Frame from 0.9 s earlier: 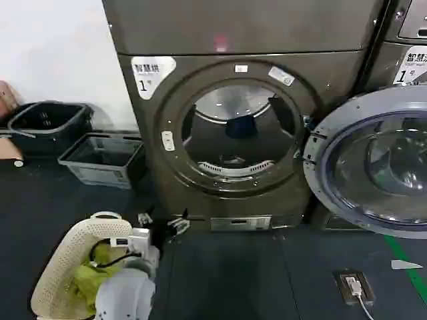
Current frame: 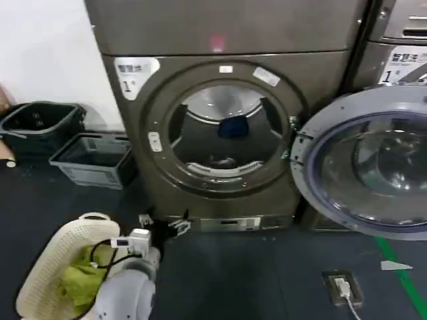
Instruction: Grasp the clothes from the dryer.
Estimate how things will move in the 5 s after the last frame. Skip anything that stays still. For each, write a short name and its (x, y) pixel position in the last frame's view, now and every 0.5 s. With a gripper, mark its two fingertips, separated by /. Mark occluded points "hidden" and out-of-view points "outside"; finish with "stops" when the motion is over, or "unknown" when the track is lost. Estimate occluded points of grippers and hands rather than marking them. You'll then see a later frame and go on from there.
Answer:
dark gray garment: (223, 162) (210, 161) (199, 162) (187, 162) (182, 166) (181, 172) (179, 180) (179, 191) (176, 202) (174, 214) (176, 225)

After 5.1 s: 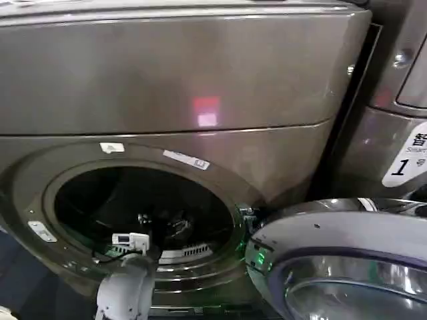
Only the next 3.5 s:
dark gray garment: (176, 227) (176, 226) (176, 226) (176, 227) (176, 228) (180, 228) (195, 223) hidden
black two-finger robot gripper: (153, 205)/(185, 210) (161, 205)/(184, 215) (167, 207)/(184, 219) (171, 212)/(182, 224) (174, 217)/(181, 228) (179, 220)/(183, 228) (196, 212)/(199, 217) (185, 184)/(190, 187)

